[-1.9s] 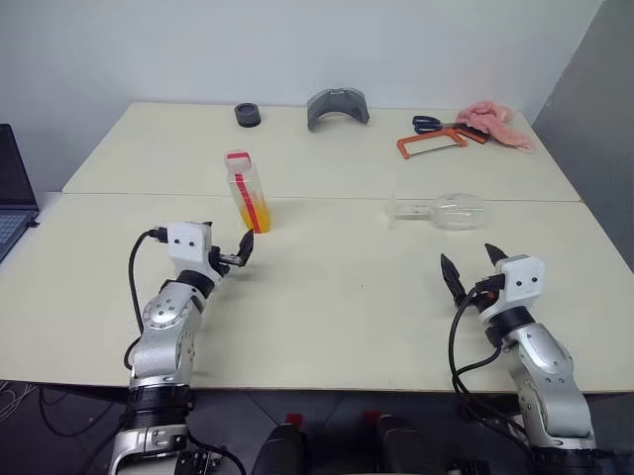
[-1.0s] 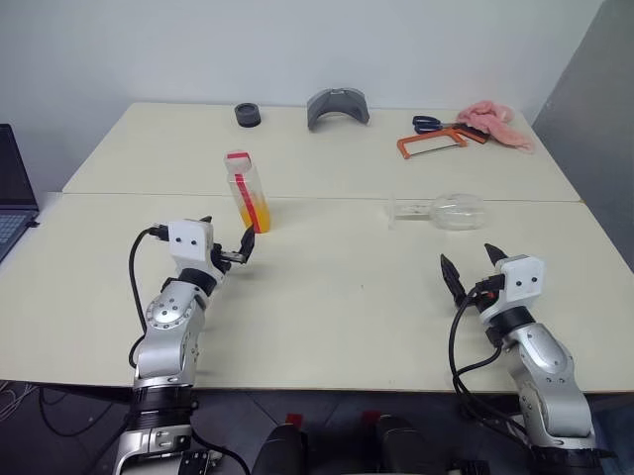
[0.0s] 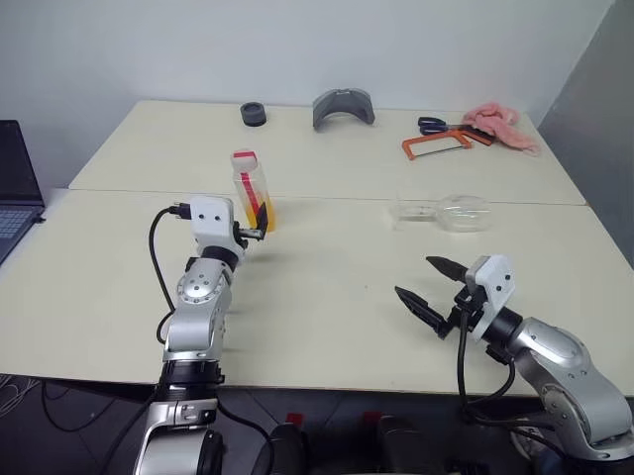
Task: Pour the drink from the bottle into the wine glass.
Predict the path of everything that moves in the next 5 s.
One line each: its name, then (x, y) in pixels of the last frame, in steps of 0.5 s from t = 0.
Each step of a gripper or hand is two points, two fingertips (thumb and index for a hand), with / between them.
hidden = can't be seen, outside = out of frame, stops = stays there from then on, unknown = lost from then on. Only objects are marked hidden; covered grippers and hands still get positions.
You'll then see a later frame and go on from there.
clear bottle of orange drink: (255, 193) (256, 193) (257, 193) (257, 193) (257, 193) (286, 204) (332, 222) (378, 240) (389, 244) (387, 248) (389, 251)
bottle cap with red stripe: (244, 159) (246, 158) (247, 158) (247, 158) (247, 158) (281, 168) (331, 186) (381, 204) (394, 212) (392, 217) (393, 220)
left gripper: (222, 198)/(265, 202) (226, 187)/(270, 189) (233, 173)/(279, 173) (234, 169)/(281, 169) (239, 168)/(275, 168) (279, 178)/(300, 181) (335, 196)/(354, 205) (391, 214)/(407, 229) (402, 221)/(418, 238) (398, 228)/(410, 250) (399, 231)/(411, 252)
right gripper: (394, 287)/(425, 257) (386, 282)/(415, 249) (383, 274)/(410, 239) (381, 271)/(408, 237) (380, 271)/(408, 237) (383, 263)/(413, 228) (388, 250)/(420, 215) (392, 237)/(428, 201) (371, 219)/(413, 191) (373, 224)/(394, 202) (382, 237)/(404, 197)

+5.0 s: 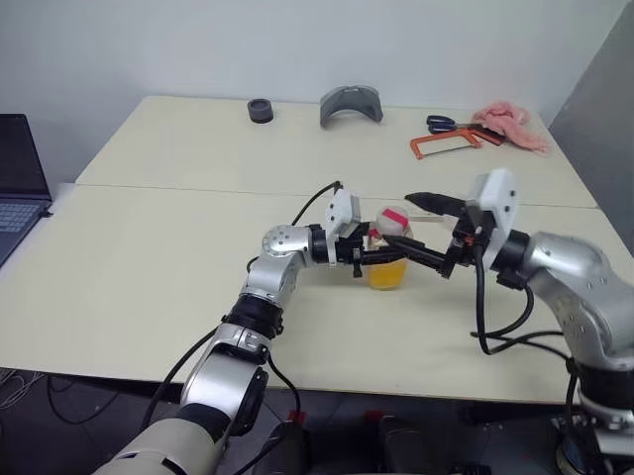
clear bottle of orange drink: (389, 251) (386, 246) (384, 246) (382, 251) (381, 248) (381, 245) (380, 245) (380, 250) (371, 249) stops
bottle cap with red stripe: (393, 220) (392, 214) (389, 215) (388, 221) (388, 217) (388, 213) (389, 213) (390, 218) (382, 216) stops
left gripper: (399, 231)/(411, 252) (399, 224)/(414, 243) (396, 224)/(410, 244) (394, 231)/(405, 254) (394, 227)/(407, 249) (393, 224)/(408, 244) (394, 225)/(408, 245) (396, 230)/(407, 252) (388, 227)/(398, 249) stops
right gripper: (382, 237)/(404, 197) (375, 220)/(411, 193) (371, 217)/(401, 197) (371, 229)/(388, 206) (371, 222)/(400, 199) (371, 215)/(411, 193) (371, 216)/(408, 194) (376, 228)/(390, 202) (372, 230)/(396, 196) (367, 223)/(399, 191) (377, 227)/(410, 196)

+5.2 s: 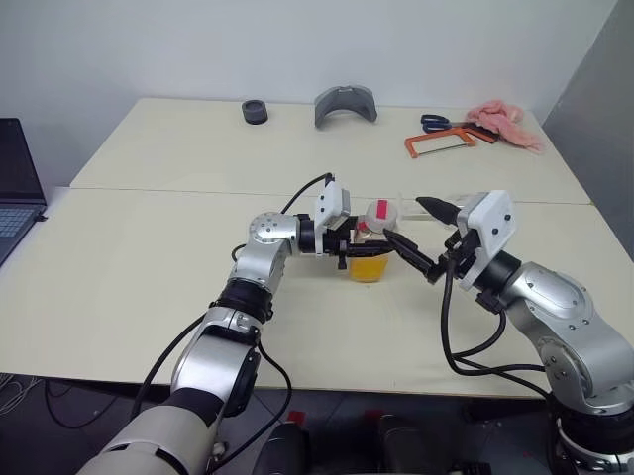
right gripper: (382, 230)/(415, 199) (362, 215)/(394, 183) (371, 219)/(404, 188) (371, 230)/(403, 198) (358, 215)/(392, 181) (366, 218)/(398, 186) (368, 223)/(401, 191) (368, 226)/(400, 194) (366, 230)/(397, 198) (367, 226)/(395, 198) (368, 222)/(394, 199)

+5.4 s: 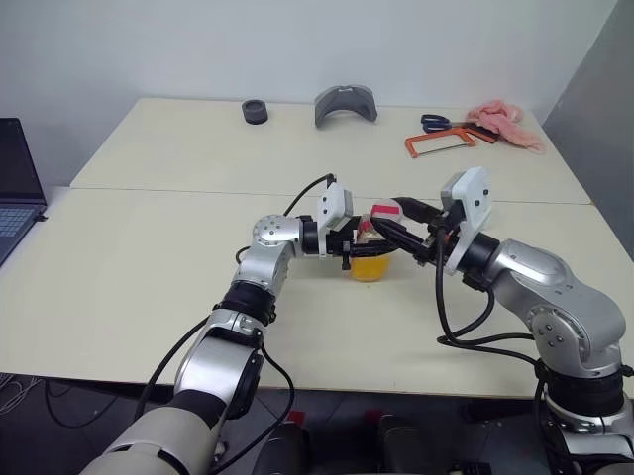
clear bottle of orange drink: (374, 245) (370, 244) (354, 231) (311, 206) (252, 189) (225, 190) (220, 192) (219, 192) (219, 192) (219, 192) (210, 195)
bottle cap with red stripe: (386, 213) (419, 213) (476, 248) (491, 296) hidden hidden hidden (489, 294) (487, 293) hidden hidden
clear wine glass: (448, 213) (450, 213) (450, 213) (443, 211) (444, 211) (446, 210) (443, 209) (442, 209) (441, 209) (440, 208) (432, 205)
left gripper: (389, 225)/(400, 245) (385, 223)/(397, 243) (366, 209)/(380, 226) (312, 183)/(332, 192) (242, 165)/(268, 168) (209, 171)/(243, 173) (201, 190)/(246, 194) (209, 218)/(251, 224) (247, 235)/(279, 251) (319, 223)/(336, 259) (325, 237)/(336, 276)
right gripper: (369, 219)/(392, 199) (403, 218)/(427, 201) (454, 248)/(487, 240) (436, 285)/(474, 270) (368, 258)/(399, 228) (314, 236)/(345, 206) (315, 252)/(343, 220) (334, 274)/(363, 248) (371, 260)/(396, 248) (420, 199)/(426, 209) (406, 192)/(414, 203)

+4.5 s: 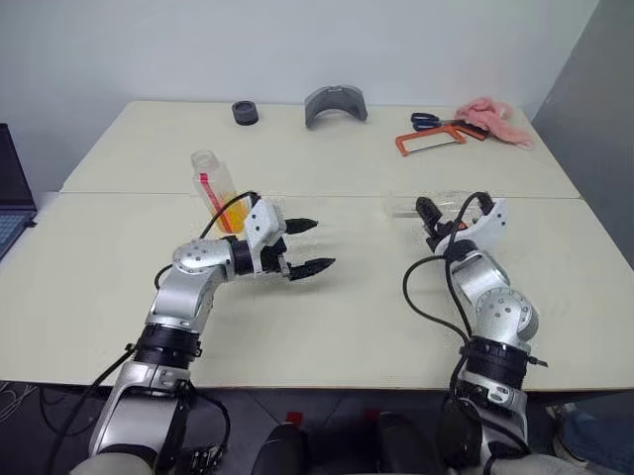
clear bottle of orange drink: (219, 192) (210, 195) stops
clear wine glass: (440, 208) (432, 205) (432, 199) (420, 184) stops
left gripper: (319, 223)/(336, 259) (325, 237)/(336, 276) (315, 238)/(326, 276) (314, 238)/(325, 277) (309, 244)/(323, 280) (308, 242)/(322, 278) (309, 241)/(323, 277) (311, 241)/(325, 276) (313, 239)/(327, 275) stops
right gripper: (420, 199)/(426, 209) (406, 192)/(414, 203) (418, 181)/(423, 204) (403, 195)/(417, 192) (386, 207)/(399, 233) (386, 199)/(399, 227) (388, 188)/(400, 217) (394, 189)/(405, 216) (402, 194)/(410, 218) stops

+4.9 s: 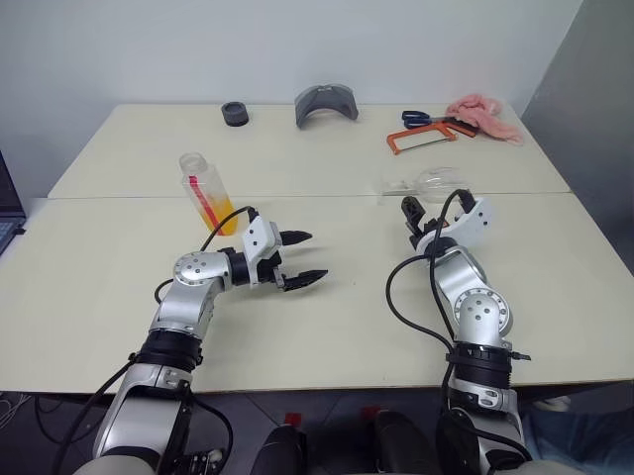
clear wine glass: (425, 185) (425, 185) (423, 195) (427, 194) (436, 206) (439, 210) (439, 210) (437, 207) (438, 202) (438, 193) (409, 196)
left gripper: (313, 236)/(329, 270) (315, 235)/(330, 270) (315, 235)/(331, 270) (316, 235)/(331, 271) (316, 234)/(332, 270) (317, 234)/(333, 269) (316, 226)/(329, 263) (312, 232)/(323, 271) (311, 234)/(322, 274) (310, 237)/(321, 278) (297, 235)/(312, 272)
right gripper: (404, 197)/(410, 221) (389, 202)/(399, 228) (386, 206)/(398, 233) (391, 210)/(401, 236) (396, 220)/(406, 246) (394, 231)/(407, 256) (405, 205)/(413, 227) (411, 191)/(416, 212) (411, 194)/(418, 208) (406, 197)/(415, 205) (382, 210)/(393, 212)
human hand: outside (565, 130)/(529, 126) (561, 179)/(551, 171) (487, 195)/(470, 190) (454, 218)/(432, 214) outside outside outside outside outside outside

